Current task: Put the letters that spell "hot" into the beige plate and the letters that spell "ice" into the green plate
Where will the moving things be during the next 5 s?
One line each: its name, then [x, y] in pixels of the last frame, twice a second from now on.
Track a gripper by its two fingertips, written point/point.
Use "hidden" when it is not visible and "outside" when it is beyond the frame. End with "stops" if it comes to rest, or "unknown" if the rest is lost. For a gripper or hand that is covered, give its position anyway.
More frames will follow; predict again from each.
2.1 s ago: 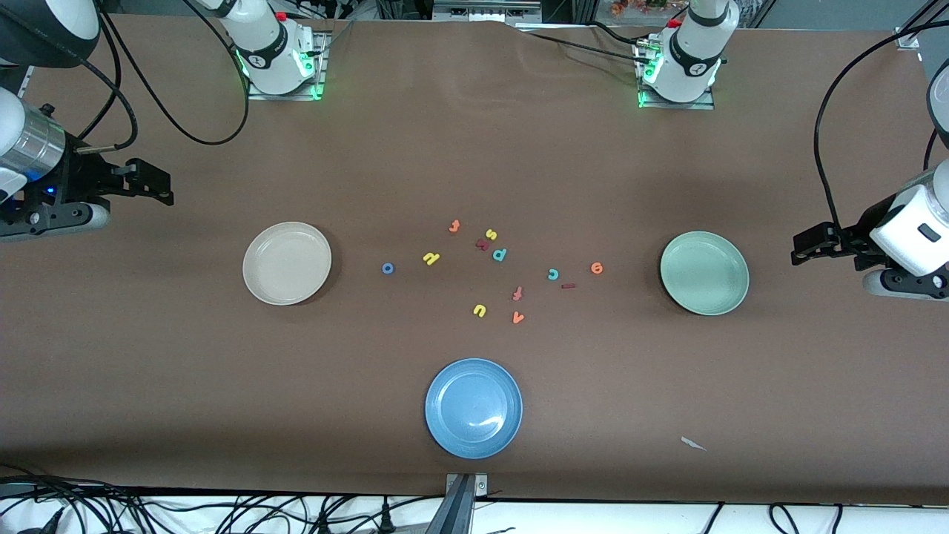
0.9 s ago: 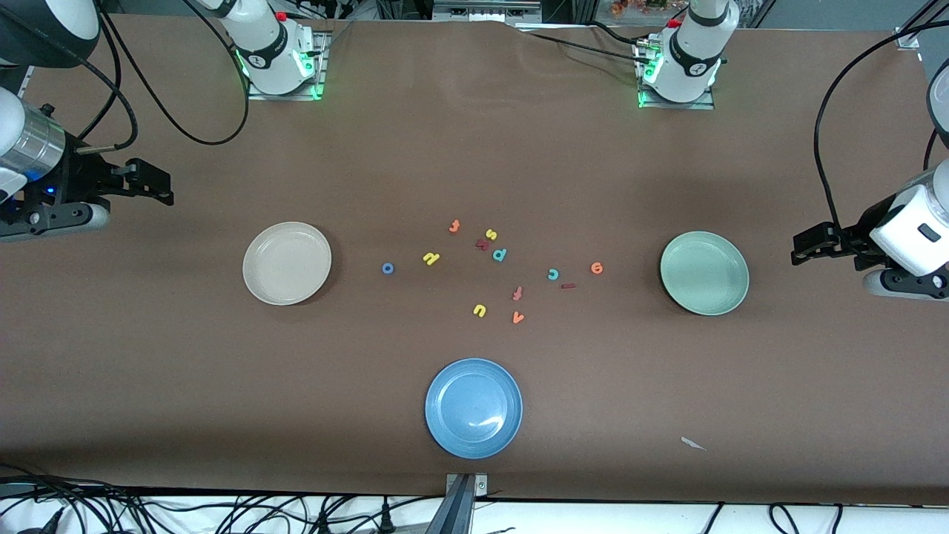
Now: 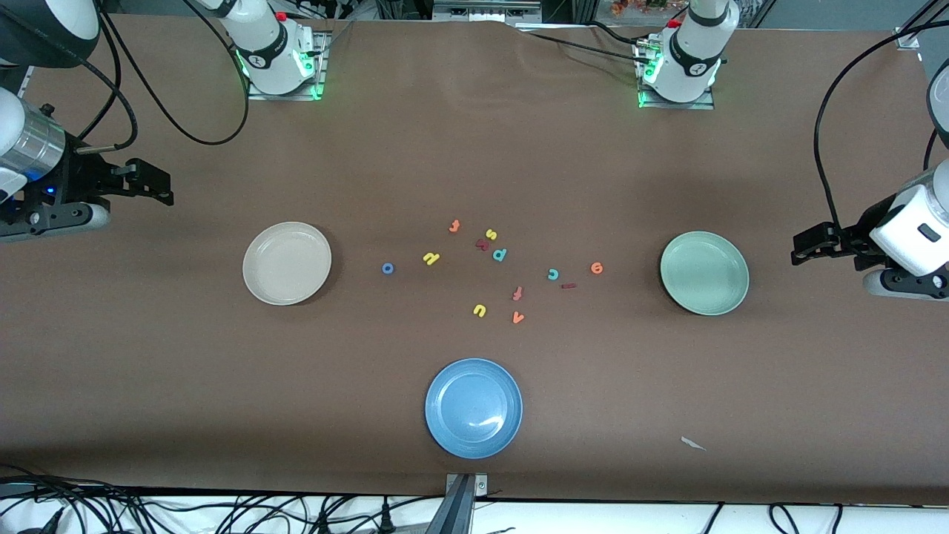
robot's left gripper: [795, 259]/[854, 264] [795, 259]/[854, 264] [792, 258]/[849, 263] [781, 257]/[838, 263] [725, 262]/[780, 268] [663, 287]/[709, 287] [610, 295]/[649, 289] [589, 275]/[620, 271] [589, 273]/[615, 269] [587, 272]/[608, 268] [588, 270]/[606, 267]
robot's right gripper: [113, 208]/[170, 200] [113, 208]/[170, 200] [111, 209]/[168, 201] [107, 202]/[163, 193] [117, 210]/[171, 198] [161, 230]/[212, 218] [257, 243]/[304, 232] [307, 247]/[351, 240] [340, 256]/[380, 252] [357, 257]/[396, 253] [370, 262]/[406, 258]

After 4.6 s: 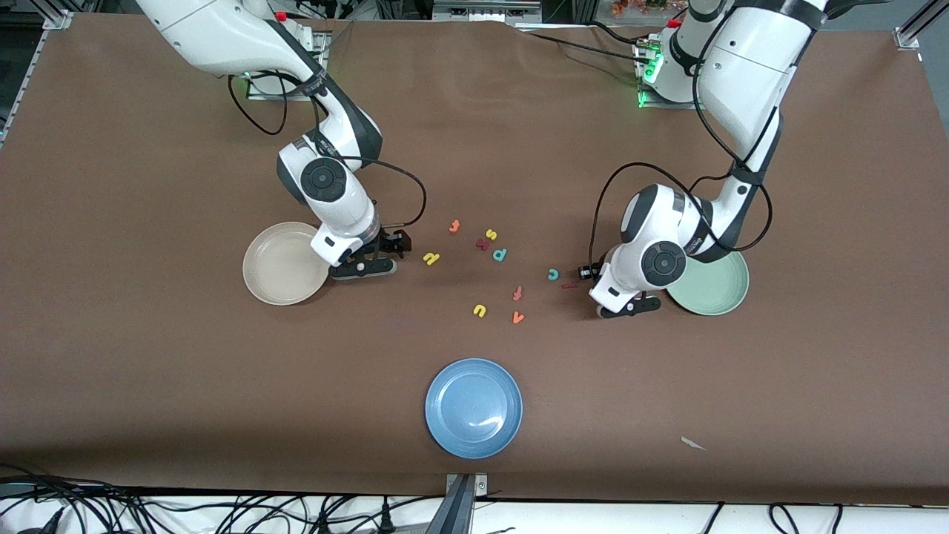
robot's left gripper: [587, 271]/[607, 268] [590, 270]/[604, 268] [592, 272]/[603, 270] [619, 271]/[631, 269] [698, 264]/[711, 264] [717, 262]/[729, 263] [707, 266]/[719, 267] [702, 270]/[726, 271] [694, 275]/[737, 278] [622, 286]/[664, 279] [582, 302]/[619, 291]
robot's right gripper: [362, 259]/[399, 255] [371, 263]/[406, 258] [374, 263]/[405, 258] [378, 264]/[403, 261] [380, 265]/[401, 262] [382, 265]/[398, 263] [384, 266]/[394, 264] [346, 270]/[356, 268] [278, 268]/[289, 266] [273, 254]/[294, 250] [280, 256]/[314, 250]

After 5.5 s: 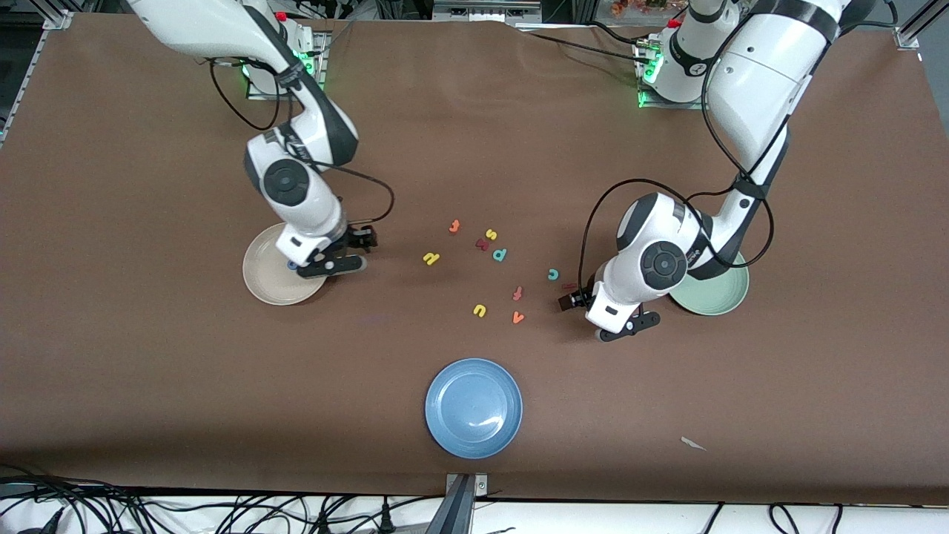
robot's left gripper: [567, 303]/[602, 291] [559, 298]/[590, 286] [557, 295]/[584, 282] [556, 293]/[581, 281] [559, 292]/[576, 284] [561, 291]/[572, 285] [576, 295]/[587, 290] [638, 279]/[652, 276] [689, 264]/[703, 263] [696, 259]/[708, 259] [687, 261]/[723, 260]
robot's right gripper: [334, 254]/[367, 249] [393, 245]/[425, 244] [415, 251]/[447, 253] [415, 253]/[445, 255] [415, 254]/[444, 256] [420, 253]/[444, 255] [423, 255]/[441, 256] [429, 256]/[436, 257] [413, 267]/[420, 267] [413, 262]/[433, 264] [425, 267]/[446, 269]

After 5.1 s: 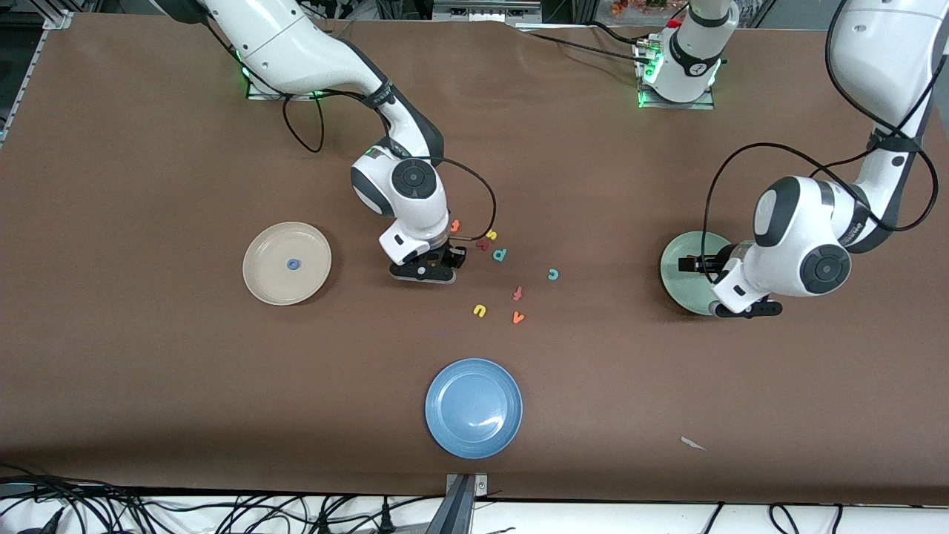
robot's left gripper: [683, 263]/[723, 261] [627, 269]/[667, 261] [563, 279]/[596, 267] [544, 275]/[570, 265] [540, 271]/[564, 261] [543, 272]/[561, 264] [545, 272]/[561, 266] [549, 281]/[565, 274] [549, 280]/[562, 275] [553, 281]/[561, 278] [599, 287]/[609, 284]
robot's right gripper: [426, 267]/[447, 270] [428, 267]/[449, 269] [427, 270]/[448, 272] [429, 274]/[442, 275] [428, 274]/[442, 275] [429, 274]/[442, 274] [429, 274]/[441, 274] [410, 271]/[423, 272] [342, 269]/[356, 268] [285, 258]/[298, 256] [278, 254]/[312, 250]

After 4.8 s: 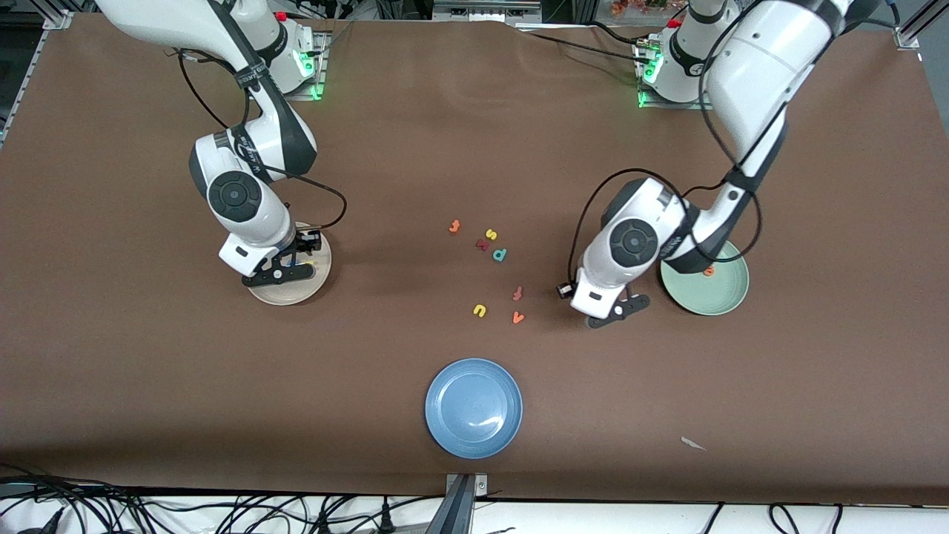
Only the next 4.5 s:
robot's left gripper: [575, 290]/[583, 287] [655, 279]/[666, 277] [736, 265]/[747, 265] [727, 264]/[737, 264] [719, 263]/[746, 263] [759, 265]/[808, 265] [771, 257]/[825, 258] [770, 265]/[828, 265] [780, 267]/[837, 266] [788, 275]/[846, 273]
robot's right gripper: [281, 255]/[308, 251] [314, 244]/[347, 244] [387, 225]/[418, 229] [428, 218]/[457, 224] [435, 221]/[462, 227] [442, 226]/[463, 230] [449, 227]/[457, 229] [431, 240]/[438, 241] [341, 254]/[350, 253] [285, 243]/[297, 241]

